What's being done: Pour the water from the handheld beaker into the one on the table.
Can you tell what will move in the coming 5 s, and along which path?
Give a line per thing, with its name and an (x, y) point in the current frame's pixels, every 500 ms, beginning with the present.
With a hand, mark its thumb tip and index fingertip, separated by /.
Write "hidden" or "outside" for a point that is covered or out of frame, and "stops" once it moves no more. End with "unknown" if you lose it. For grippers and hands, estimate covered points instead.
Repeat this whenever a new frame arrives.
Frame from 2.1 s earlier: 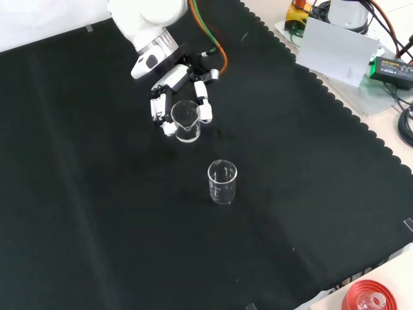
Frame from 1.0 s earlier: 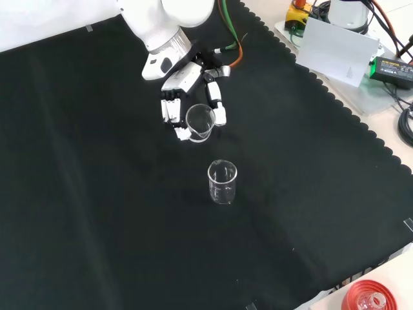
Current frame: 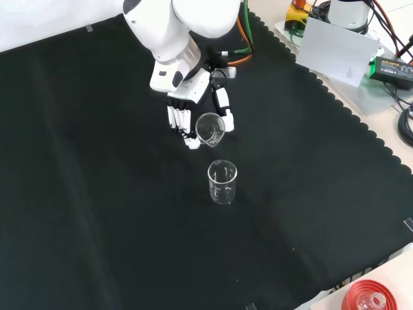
clear glass beaker: (210, 129) (213, 133) (217, 138) (216, 140) (215, 141) (214, 141) (214, 142) (215, 142) (216, 143) stops
white five-fingered robot hand: (228, 129)/(196, 146) (232, 134)/(199, 151) (235, 139)/(203, 157) (234, 142)/(201, 158) (232, 143)/(199, 159) (230, 144)/(197, 159) (231, 144)/(197, 159) (231, 144)/(198, 161) (232, 145)/(199, 162) stops

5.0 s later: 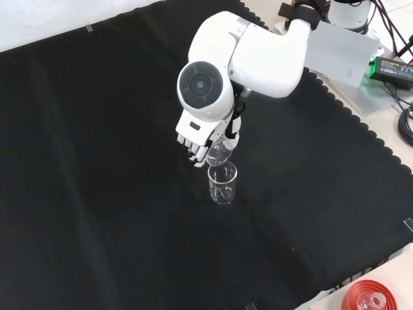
clear glass beaker: (217, 146) (218, 147) (219, 148) (219, 148) (219, 147) (219, 146) (221, 145) (224, 147) (225, 149) (226, 150) (227, 151)
white five-fingered robot hand: (234, 147)/(200, 164) (234, 147)/(201, 165) (235, 147)/(201, 166) (235, 147)/(201, 165) (235, 145)/(201, 164) (235, 144)/(201, 164) (237, 143)/(203, 163) (240, 145)/(206, 165) (241, 146)/(208, 167) (242, 148)/(209, 168) (243, 149)/(210, 169)

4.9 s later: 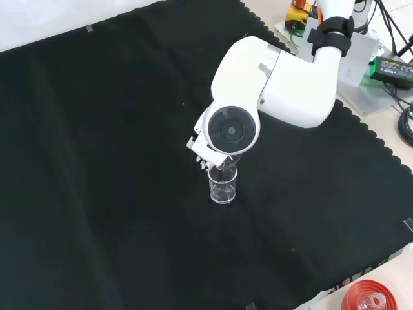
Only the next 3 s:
clear glass beaker: (227, 151) (228, 152) (228, 151) (227, 150) (225, 146) (223, 138) (221, 130)
white five-fingered robot hand: (243, 149)/(210, 169) (244, 149)/(210, 170) (244, 148)/(210, 170) (243, 147)/(210, 169) (242, 143)/(209, 164) (239, 137)/(206, 157) (237, 131)/(203, 149)

